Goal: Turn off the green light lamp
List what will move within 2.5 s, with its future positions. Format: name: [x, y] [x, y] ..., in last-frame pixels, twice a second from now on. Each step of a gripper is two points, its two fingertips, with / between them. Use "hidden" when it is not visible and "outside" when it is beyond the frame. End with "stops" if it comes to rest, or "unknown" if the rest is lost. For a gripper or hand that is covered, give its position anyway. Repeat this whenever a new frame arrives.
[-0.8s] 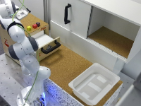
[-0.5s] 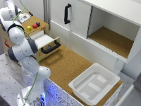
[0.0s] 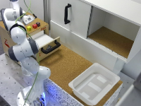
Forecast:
gripper: [20, 27]/[19, 27] [19, 28]/[19, 28] [19, 29]/[19, 29] [16, 21]/[16, 21] [19, 18]/[14, 22] [21, 18]/[15, 24]

